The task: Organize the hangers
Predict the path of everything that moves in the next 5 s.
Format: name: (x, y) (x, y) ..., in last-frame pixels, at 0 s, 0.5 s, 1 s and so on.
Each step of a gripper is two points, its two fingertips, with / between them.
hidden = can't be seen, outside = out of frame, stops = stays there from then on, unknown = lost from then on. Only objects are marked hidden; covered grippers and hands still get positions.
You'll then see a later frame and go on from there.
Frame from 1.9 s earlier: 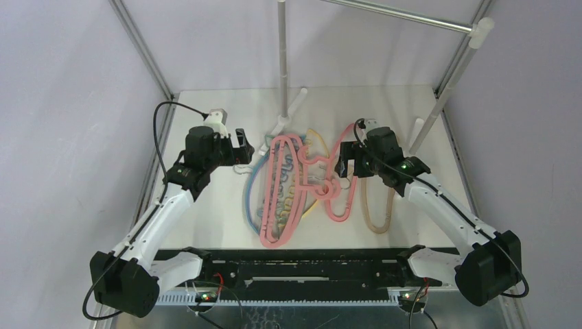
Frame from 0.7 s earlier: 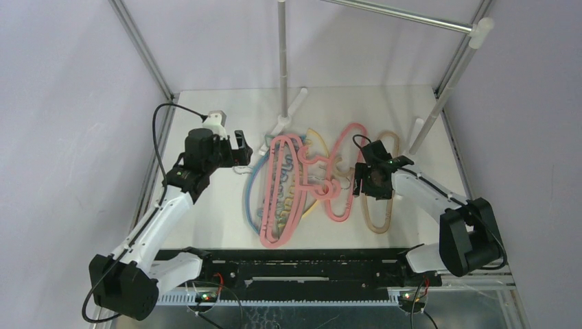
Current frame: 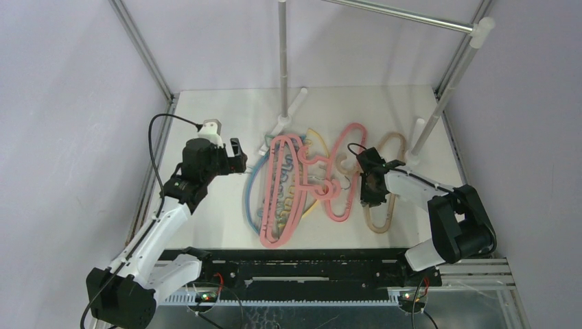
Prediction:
tan plastic hanger: (379, 180) (366, 154) (340, 96) (315, 46) (312, 43) (307, 50) (301, 57) (308, 50) stops
pink plastic hanger: (288, 190) (288, 190) (288, 190) (288, 190) (288, 190) (288, 190) (288, 190) (288, 190) (288, 190) (284, 189) (279, 176)
robot's left gripper: (220, 157)/(245, 156) (218, 157)/(244, 156) (218, 155)/(244, 154) (214, 159)/(240, 157) (212, 161)/(238, 159) (213, 161)/(239, 160) (217, 157)/(242, 156) (257, 176)/(281, 182) (276, 200)/(296, 207) (287, 203)/(292, 205) (284, 195)/(287, 196)
robot's right gripper: (367, 204)/(369, 205) (360, 189)/(360, 189) (325, 114)/(325, 114) (305, 69)/(305, 69) (301, 56)/(301, 56) (309, 72)/(318, 80) (334, 131)/(348, 135) (334, 174)/(348, 176) (347, 170)/(360, 174) stops

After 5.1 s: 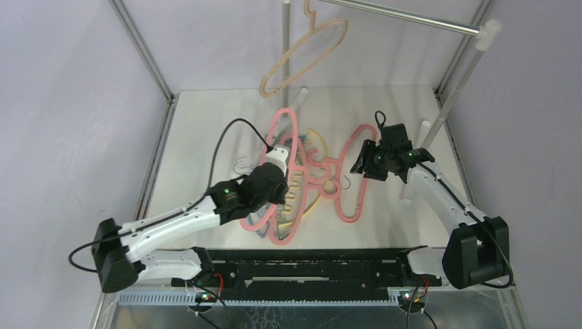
pink plastic hanger: (278, 171) (310, 143) (355, 82) (362, 61) (364, 52) (361, 54) (357, 54) (354, 61) stops
robot's left gripper: (284, 186)/(287, 188) (313, 165)/(316, 167) (354, 94)/(357, 94) (371, 64)/(373, 62) (367, 49)/(369, 47) (363, 58)/(366, 48) (349, 61)/(361, 46) (288, 131)/(307, 131) (278, 183)/(299, 189) (285, 190)/(303, 197) (298, 201)/(308, 205)
robot's right gripper: (352, 170)/(365, 175) (369, 159)/(381, 164) (378, 155)/(390, 161) (381, 154)/(392, 161) (384, 153)/(395, 161) (384, 153)/(394, 161) (382, 154)/(393, 162) (381, 155)/(392, 162) (375, 156)/(386, 163) (374, 164)/(385, 170) (374, 168)/(385, 174)

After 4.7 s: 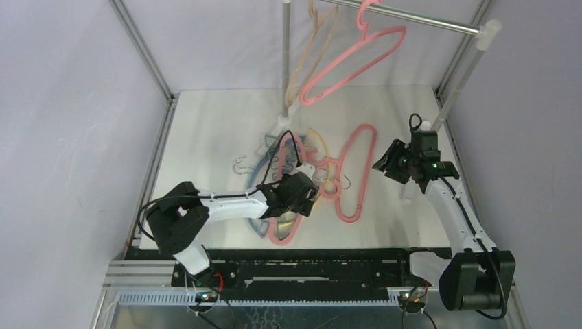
pink plastic hanger: (294, 189) (294, 187) (298, 171) (301, 148) (304, 135) (310, 126) (326, 85) (332, 59) (328, 54) (324, 52) (322, 51)
robot's left gripper: (292, 197)/(309, 205) (300, 202)/(306, 204) (295, 199)/(295, 199) (306, 162)/(306, 162) (304, 157)/(304, 157) (304, 150)/(304, 150) (325, 90)/(325, 90) (337, 60)/(337, 60) (334, 43)/(334, 43) (333, 43)/(333, 42) (332, 45)/(333, 33)
robot's right gripper: (374, 166)/(385, 173) (373, 167)/(384, 174) (374, 167)/(385, 173) (378, 165)/(388, 172) (380, 164)/(391, 171) (379, 164)/(390, 172) (383, 155)/(394, 163) (385, 153)/(395, 161) stops

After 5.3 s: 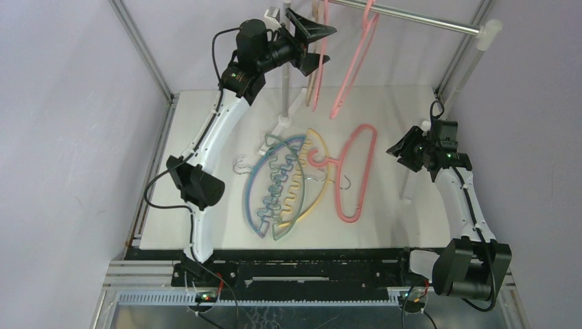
pink plastic hanger: (350, 171) (350, 171) (350, 171) (350, 171) (350, 172) (348, 174) (348, 174) (351, 174) (363, 170) (393, 134) (388, 91)
robot's left gripper: (329, 56)/(335, 30) (302, 56)/(314, 37) (251, 87)/(274, 80) (231, 121)/(255, 116) (224, 131)/(248, 126) (228, 137)/(252, 133) (231, 140)/(253, 137) (231, 144)/(254, 141) (231, 147)/(253, 144) stops
robot's right gripper: (389, 151)/(399, 159) (388, 151)/(398, 159) (353, 162)/(365, 167) (335, 190)/(347, 192) (336, 199)/(347, 201) (329, 201)/(343, 203) (321, 197)/(335, 198) (329, 201)/(336, 202) (341, 197)/(341, 197) (363, 163)/(363, 163) (360, 130)/(360, 130)

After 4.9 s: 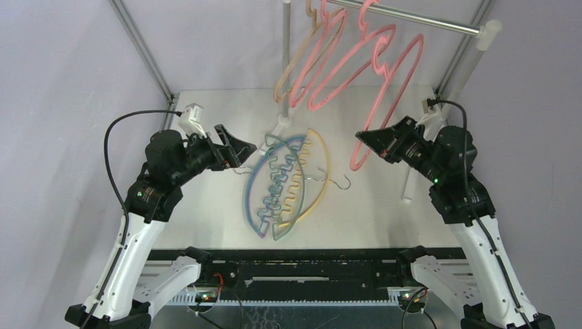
tan plastic hanger: (308, 51) (308, 51) (308, 51) (307, 51) (305, 50) (293, 43) (298, 48) (304, 46) stops
pink plastic hanger: (354, 61) (352, 61) (353, 60) (348, 56) (327, 50) (306, 44) (311, 47) (314, 48) (315, 46) (309, 45) (309, 47)
pink plastic hanger: (319, 53) (320, 53) (320, 53) (319, 52) (313, 50) (299, 44) (303, 48) stops
pink plastic hanger: (387, 95) (395, 62) (397, 58) (379, 53) (342, 50) (315, 45) (323, 45) (323, 48) (322, 47) (312, 46) (312, 48)
robot's left gripper: (234, 148)/(254, 146) (233, 148)/(254, 145) (233, 151)/(254, 148) (233, 151)/(254, 148) (233, 151)/(253, 149) (232, 151)/(252, 149) (232, 151)/(253, 149) (233, 151)/(254, 149) (239, 176)/(260, 173) stops
robot's right gripper: (360, 135)/(360, 135) (364, 99)/(364, 99) (369, 87)/(369, 87) (352, 80)/(352, 80) (317, 71)/(317, 71) (291, 64)/(291, 64) (292, 77)/(302, 84) (324, 87)/(341, 97) (316, 176)/(334, 177) (294, 205)/(307, 205) (294, 209)/(304, 209)

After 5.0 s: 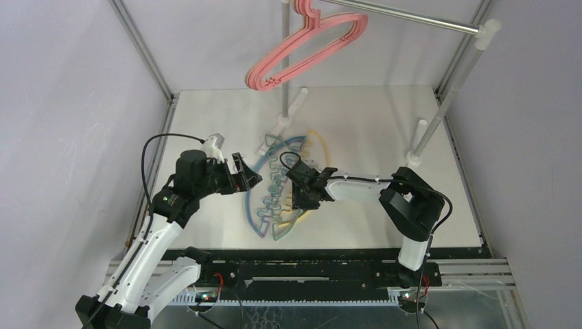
green wavy hanger with metal hook: (286, 186) (280, 184) (313, 168) (348, 149) (328, 150) (309, 159) (305, 164) (303, 165) (305, 166) (314, 168) (350, 173)
robot's left gripper: (240, 180)/(260, 177) (241, 180)/(261, 178) (241, 180)/(261, 178) (247, 176)/(266, 174) (284, 156)/(302, 157) (295, 155)/(312, 155) (304, 155)/(314, 155) (306, 155)/(315, 154) (303, 156)/(319, 156) (294, 158)/(311, 162) (283, 161)/(300, 166)
robot's right gripper: (294, 208)/(303, 208) (300, 208)/(300, 208) (341, 190)/(341, 190) (376, 176)/(376, 176) (355, 168)/(355, 168) (340, 179)/(340, 179) (340, 183)/(340, 183) (336, 187)/(336, 187) (336, 181)/(336, 181) (347, 185)/(347, 185) (386, 179)/(386, 179)

